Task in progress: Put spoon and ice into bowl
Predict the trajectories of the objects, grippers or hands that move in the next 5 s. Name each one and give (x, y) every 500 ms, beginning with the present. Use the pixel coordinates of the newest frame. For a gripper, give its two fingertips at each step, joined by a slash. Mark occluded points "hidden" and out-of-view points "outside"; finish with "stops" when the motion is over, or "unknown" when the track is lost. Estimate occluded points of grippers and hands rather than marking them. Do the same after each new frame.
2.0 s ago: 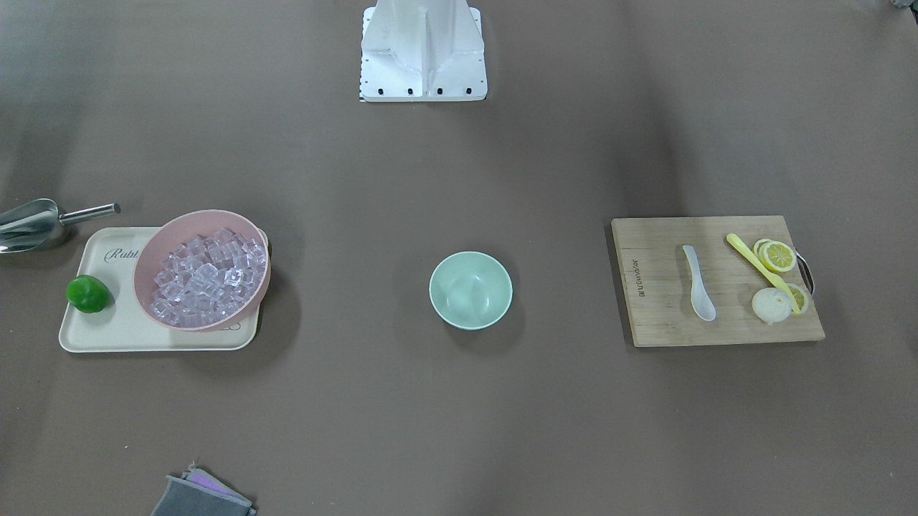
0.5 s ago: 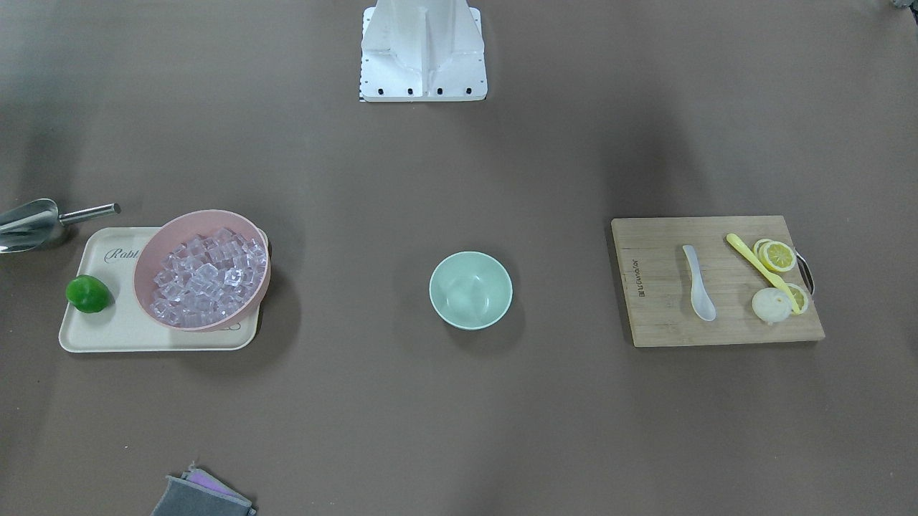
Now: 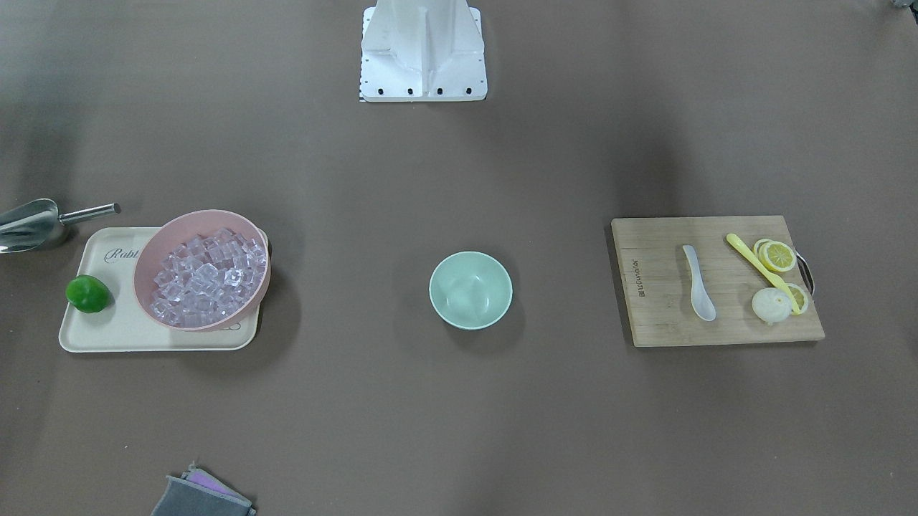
white ceramic spoon: (699, 287) (699, 287) (699, 287) (699, 287) (696, 289) (694, 291) (672, 290) (592, 282) (527, 280) (490, 288) (469, 290)
robot's left gripper: outside outside/(917, 225) (823, 270)/(773, 252) (746, 279)/(699, 271) (715, 282)/(669, 278) (702, 285)/(678, 283) (688, 282)/(684, 282) (625, 278)/(622, 278) (508, 264)/(505, 264) (472, 271)/(469, 271) (482, 272)/(459, 269)
robot's right gripper: outside outside outside (68, 242)/(12, 244) (91, 250)/(32, 246) (92, 249)/(34, 245) (93, 249)/(34, 245) (96, 250)/(37, 245) (101, 250)/(43, 244) (111, 250)/(54, 246) (150, 250)/(93, 247)

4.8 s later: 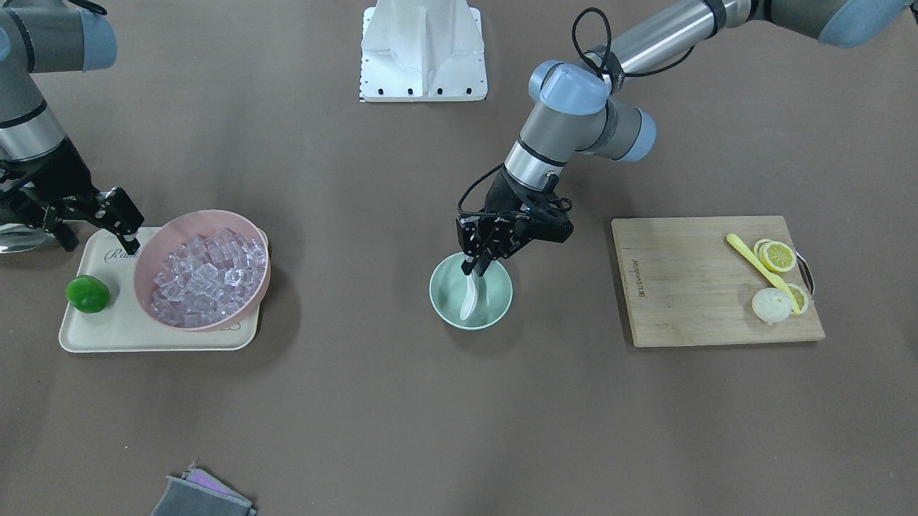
robot's left gripper: (473, 273)/(467, 272) (495, 268)/(453, 262) (592, 279)/(544, 269) (784, 285)/(731, 268) outside/(859, 254) outside/(872, 250) stops
robot's right gripper: (134, 251)/(77, 248) (168, 251)/(111, 249) (214, 249)/(156, 247) (235, 247)/(177, 247) (233, 252)/(179, 255) (232, 270)/(186, 275) (227, 278)/(187, 283) (222, 278)/(182, 282) (223, 278)/(184, 282) (219, 279)/(184, 282) (215, 281)/(194, 282)

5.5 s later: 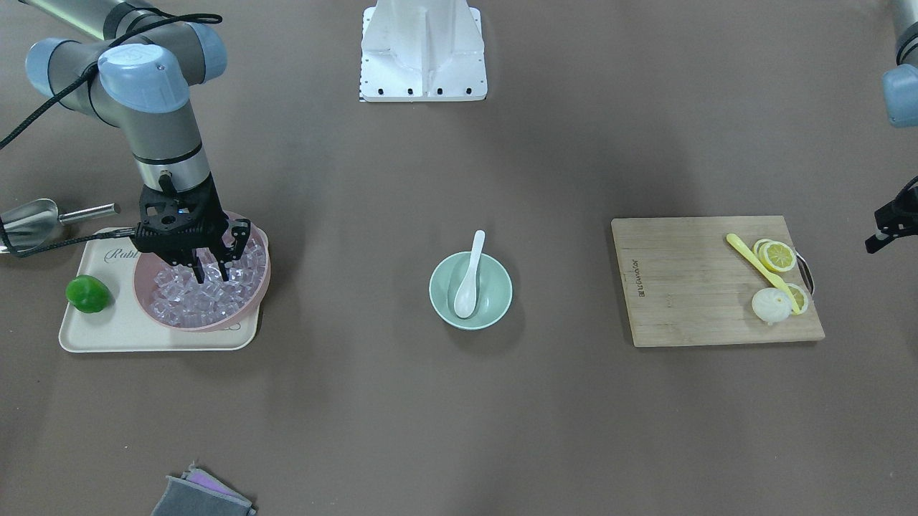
clear ice cube: (212, 272) (260, 270) (310, 268) (394, 274) (440, 265) (457, 272) (457, 288) (456, 304) stops
robot's left gripper: outside/(870, 250) outside/(873, 247) outside/(885, 241) outside outside outside outside outside/(917, 203) outside/(915, 195) stops
robot's right gripper: (225, 278)/(204, 280) (258, 279)/(238, 279) (322, 279)/(303, 276) (401, 285)/(384, 281) (460, 275)/(442, 271) (478, 271)/(441, 262) (476, 280)/(421, 269) (397, 307)/(337, 300) (189, 301)/(117, 307) outside outside

